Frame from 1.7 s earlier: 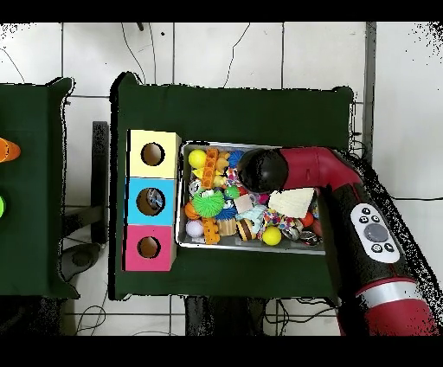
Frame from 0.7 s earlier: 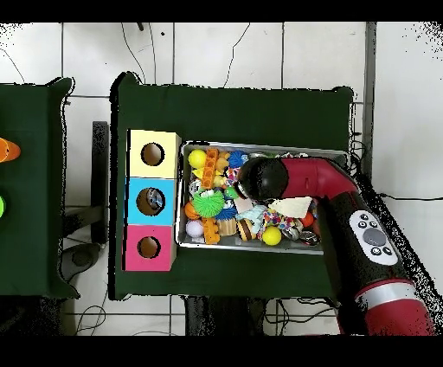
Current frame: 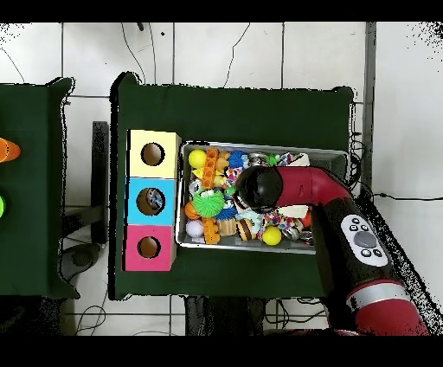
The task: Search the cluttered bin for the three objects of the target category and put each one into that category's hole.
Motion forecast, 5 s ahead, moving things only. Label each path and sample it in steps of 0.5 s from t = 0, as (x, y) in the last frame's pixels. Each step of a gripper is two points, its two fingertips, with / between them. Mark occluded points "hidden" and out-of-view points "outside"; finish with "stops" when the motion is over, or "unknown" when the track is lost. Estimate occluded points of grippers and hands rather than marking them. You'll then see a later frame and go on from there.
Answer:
gripper: (244, 197)/(254, 189) (249, 202)/(259, 194) (246, 203)/(256, 195) (249, 199)/(259, 191) (254, 202)/(264, 193) (253, 202)/(263, 194) (251, 201)/(261, 193) (253, 195)/(258, 192) (253, 197)/(257, 193) (242, 196)/(247, 192) (219, 194)/(223, 190)

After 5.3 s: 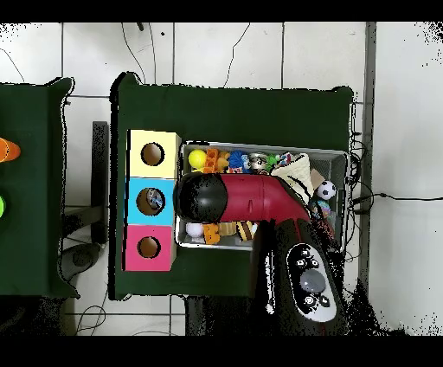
gripper: (204, 193)/(209, 189) (182, 192)/(187, 187) (161, 194)/(167, 189) (146, 196)/(151, 192) (143, 198)/(149, 194) (147, 204)/(153, 201) (150, 206)/(155, 203) (150, 206)/(155, 202) (151, 205)/(156, 201) (151, 203)/(159, 198) (148, 204)/(161, 197)

